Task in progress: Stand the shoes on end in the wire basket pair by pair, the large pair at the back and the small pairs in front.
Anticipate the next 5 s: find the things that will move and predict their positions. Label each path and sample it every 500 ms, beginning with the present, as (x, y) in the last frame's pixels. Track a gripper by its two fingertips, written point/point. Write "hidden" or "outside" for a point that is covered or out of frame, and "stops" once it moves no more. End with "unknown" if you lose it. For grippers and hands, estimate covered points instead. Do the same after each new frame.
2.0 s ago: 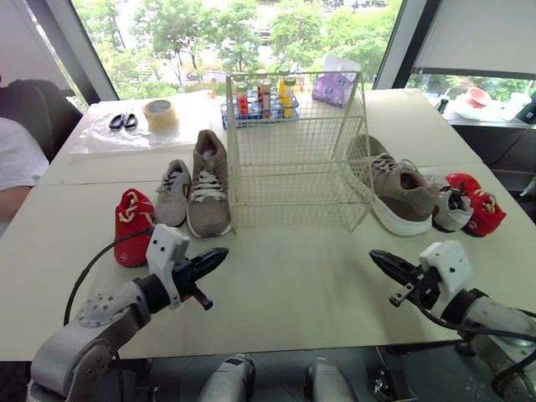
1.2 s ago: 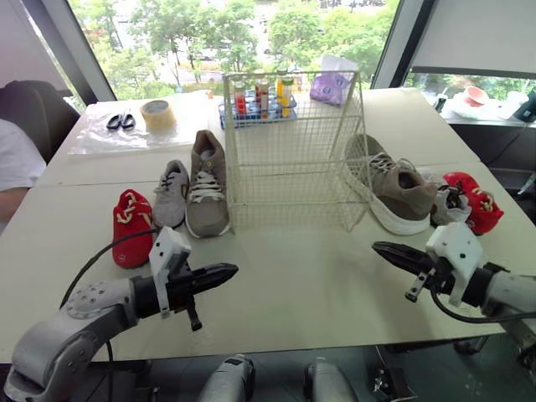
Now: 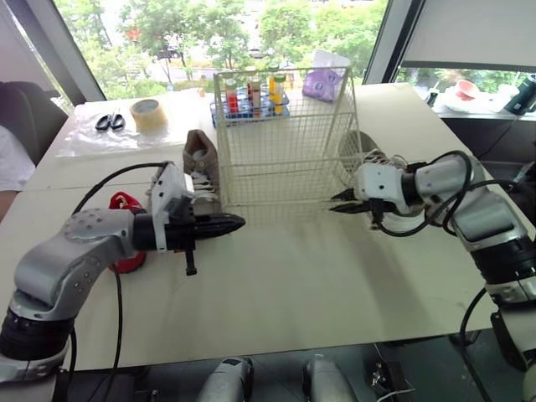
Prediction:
large taupe sneaker: (383, 183) (382, 181) (379, 180) (384, 182) (381, 181) (376, 179) (374, 178) (394, 125) (384, 62) (322, 91) (312, 104)
small red shoe: hidden hidden hidden (467, 199) (463, 197) (458, 193) stops
left gripper: (245, 222)/(241, 219) (250, 214)/(246, 212) (248, 216)/(244, 214) (246, 215)/(242, 213) (256, 204)/(252, 202) (257, 204)/(253, 202) (257, 206)/(253, 203) (249, 172)/(243, 168) (222, 96)/(212, 90) (207, 68)/(195, 64) (223, 99)/(213, 96)
right gripper: (328, 209)/(331, 198) (330, 208)/(331, 202) (331, 207)/(331, 200) (356, 170)/(369, 118) (411, 187)/(444, 178) (391, 197)/(421, 183) (391, 184)/(401, 179) (420, 124)/(428, 116) (431, 60)/(437, 44) (376, 103)/(388, 75) (361, 113)/(387, 65)

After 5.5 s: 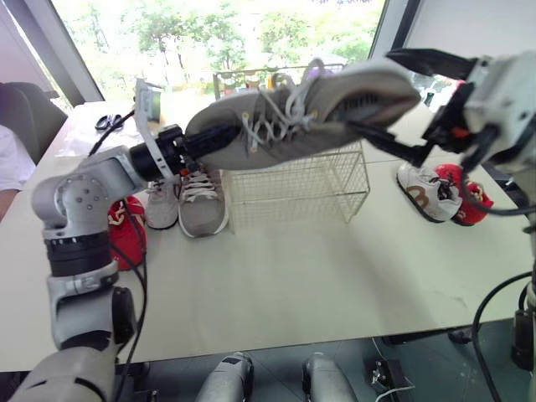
large taupe sneaker: (301, 117) (307, 95) (312, 72) (310, 65) (312, 56) (327, 29) (320, 37) (299, 56) (278, 80) (270, 93) (272, 89)
left gripper: (240, 130)/(230, 127) (243, 118)/(235, 119) (247, 107)/(239, 111) (248, 107)/(241, 111) (246, 122)/(237, 123) (242, 146)/(226, 143) (244, 156)/(224, 150) (248, 157)/(227, 151) (253, 160)/(231, 154) (252, 163)/(231, 155) (251, 165)/(230, 156)
right gripper: (346, 124)/(385, 54) (346, 100)/(377, 60) (346, 77)/(369, 66) (337, 52)/(355, 57) (334, 28)/(350, 36) (350, 8)/(361, 10) (328, 26)/(341, 21) (309, 69)/(326, 41) (312, 60)/(334, 29) (283, 63)/(309, 44) (265, 75)/(288, 59)

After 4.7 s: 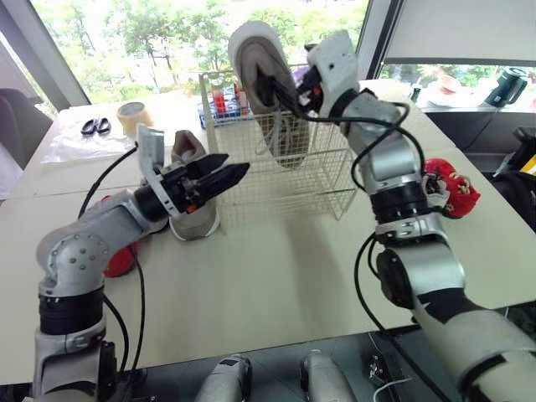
white wire basket: (278, 147) (279, 147) (281, 147) (283, 147) (286, 147) (288, 147) (286, 147) (287, 147) (294, 148) (302, 148) (299, 146)
large taupe sneaker: (270, 93) (274, 86) (278, 79) (293, 83) (308, 86) (316, 88) (315, 87) (317, 87) (325, 88) (334, 89) (332, 85)
large taupe sneaker: (193, 187) (193, 187) (193, 187) (193, 187) (193, 187) (193, 187) (193, 187) (193, 187) (200, 184) (207, 182) (191, 144)
small white shoe: (418, 187) (418, 187) (418, 187) (418, 187) (418, 187) (418, 187) (418, 187) (418, 187) (424, 191) (431, 196) (432, 197)
small white shoe: (153, 199) (153, 199) (153, 199) (153, 199) (153, 199) (153, 199) (153, 199) (153, 199) (160, 196) (166, 194) (162, 193)
left gripper: (250, 164)/(229, 155) (252, 166)/(231, 157) (255, 168)/(234, 158) (256, 168)/(235, 158) (257, 168)/(236, 157) (237, 156)/(212, 148) (184, 129)/(152, 126) (184, 156)/(155, 149) (195, 164)/(175, 157) (206, 172)/(195, 166) (186, 141)/(178, 135)
right gripper: (262, 77)/(289, 61) (268, 73)/(288, 58) (273, 69)/(287, 55) (292, 82)/(308, 71) (311, 96)/(328, 87) (334, 111)/(357, 103) (363, 130)/(398, 118) (337, 117)/(362, 85) (326, 159)/(346, 120) (316, 201)/(331, 155) (314, 208)/(328, 162)

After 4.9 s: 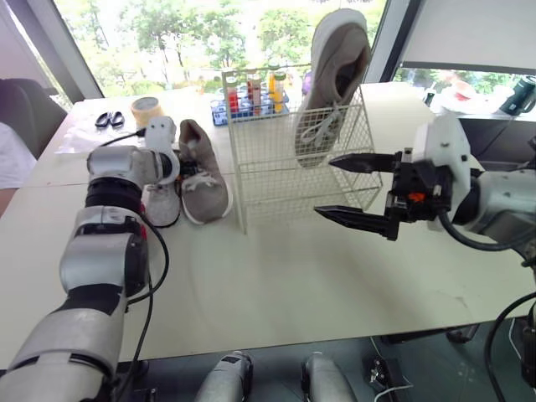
large taupe sneaker: (203, 173) (213, 50) (244, 22) (257, 48) (270, 74) (277, 98) (277, 98) (276, 98) (272, 95) stops
small white shoe: (432, 197) hidden hidden hidden hidden (430, 194) (429, 194) (433, 182) (457, 122) (448, 82) (327, 121)
left gripper: (198, 168)/(191, 162) outside outside outside (276, 111)/(248, 97) (254, 123)/(220, 105) (268, 164)/(249, 147) (272, 170)/(253, 152) (268, 158)/(250, 144) (264, 145)/(249, 134) (262, 132)/(253, 126)
right gripper: (314, 209)/(328, 162) (313, 206)/(328, 162) (313, 208)/(330, 164) (314, 211)/(333, 168) (316, 215)/(335, 172) (355, 201)/(379, 167) (433, 196)/(461, 186) (434, 202)/(458, 187) (465, 148)/(482, 135) (466, 112)/(477, 101) (362, 147)/(369, 133)

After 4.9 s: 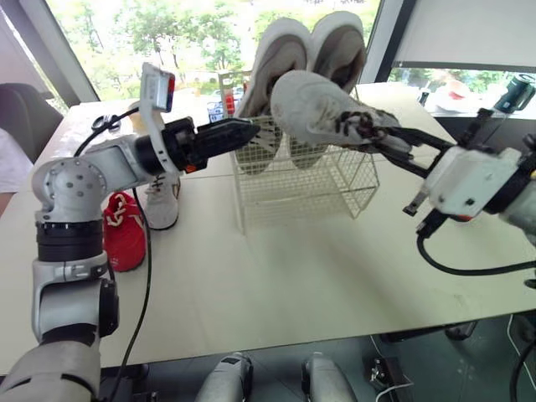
small white shoe: (337, 114) (286, 151) (283, 134) (300, 90) (305, 90) (332, 85) (332, 114) (338, 129) (337, 137) (335, 144) (335, 144)
left gripper: (260, 128)/(252, 122) (268, 146)/(259, 142) (250, 137)/(245, 134) (266, 112)/(258, 111) (282, 106)/(273, 107) (288, 168)/(267, 159) (290, 187)/(267, 173) (293, 189)/(269, 173) (297, 185)/(274, 169) (301, 188)/(278, 172) (210, 131)/(174, 126)
right gripper: (371, 143)/(379, 129) (326, 164)/(328, 152) (343, 161)/(379, 100) (331, 108)/(343, 111) (311, 80)/(327, 85) (324, 82)/(339, 73) (323, 122)/(340, 100) (327, 138)/(348, 112) (335, 141)/(356, 110) (353, 145)/(371, 106) (337, 170)/(354, 121)

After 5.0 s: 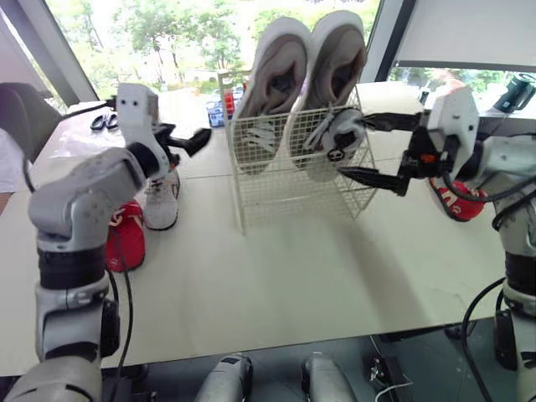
small white shoe: (162, 195) (164, 192) (165, 189) (185, 127) (227, 44) (276, 83) (279, 118) (278, 146) (276, 146) (270, 146) (269, 146)
left gripper: (210, 131)/(174, 126) (198, 153)/(174, 146) (185, 175)/(173, 165) (191, 121)/(184, 114) (226, 37)/(216, 40) (279, 90)/(264, 88) (289, 126)/(262, 121) (292, 140)/(253, 128) (282, 160)/(257, 142) (280, 197)/(264, 172) (278, 199)/(262, 174)
right gripper: (337, 170)/(354, 121) (324, 175)/(342, 125) (311, 180)/(330, 128) (333, 180)/(356, 136) (367, 170)/(397, 137) (367, 171)/(398, 137) (369, 171)/(400, 137) (387, 167)/(425, 145) (424, 169)/(469, 166) (447, 194)/(483, 188) (453, 197)/(476, 195)

